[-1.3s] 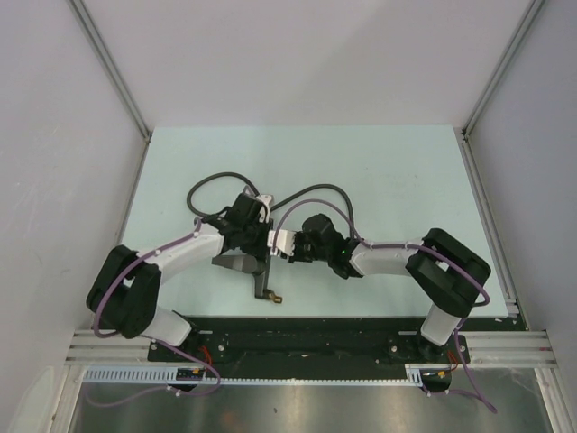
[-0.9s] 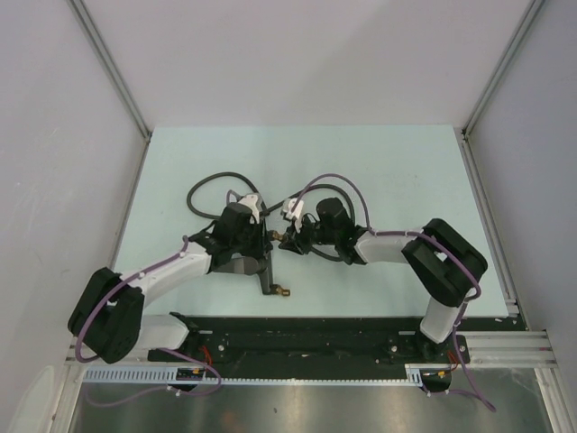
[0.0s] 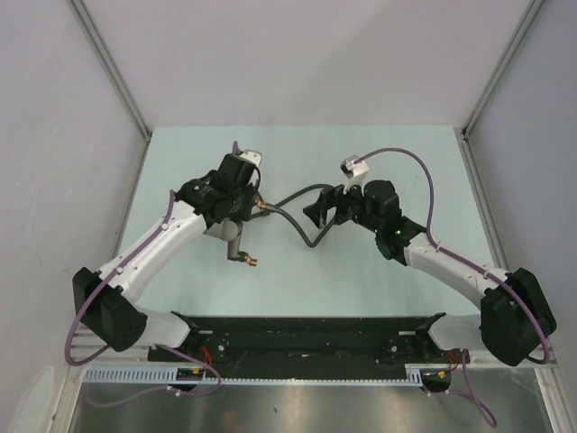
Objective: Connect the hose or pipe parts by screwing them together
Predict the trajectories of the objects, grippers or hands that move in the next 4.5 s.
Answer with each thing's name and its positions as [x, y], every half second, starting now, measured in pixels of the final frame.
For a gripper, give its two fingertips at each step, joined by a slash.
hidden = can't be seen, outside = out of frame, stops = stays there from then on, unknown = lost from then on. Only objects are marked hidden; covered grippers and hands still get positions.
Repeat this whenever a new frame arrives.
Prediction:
grey faucet with brass fittings: [231, 229] [216, 246] [217, 236] [225, 218] [224, 235] [223, 242] stops
robot's left gripper: [236, 208]/[245, 210] [211, 234]/[220, 235] [222, 231]/[230, 232] [232, 200]/[239, 201] [228, 231]/[236, 231] [226, 197]/[254, 199] [234, 193]/[261, 203] [231, 198]/[257, 209] stops
robot's right gripper: [305, 209]/[328, 198] [314, 219]/[339, 211] [318, 217]/[343, 208] [324, 217]/[351, 208] [324, 218]/[351, 209] [324, 215]/[351, 208] [339, 208]/[367, 202] [343, 208]/[371, 202] stops

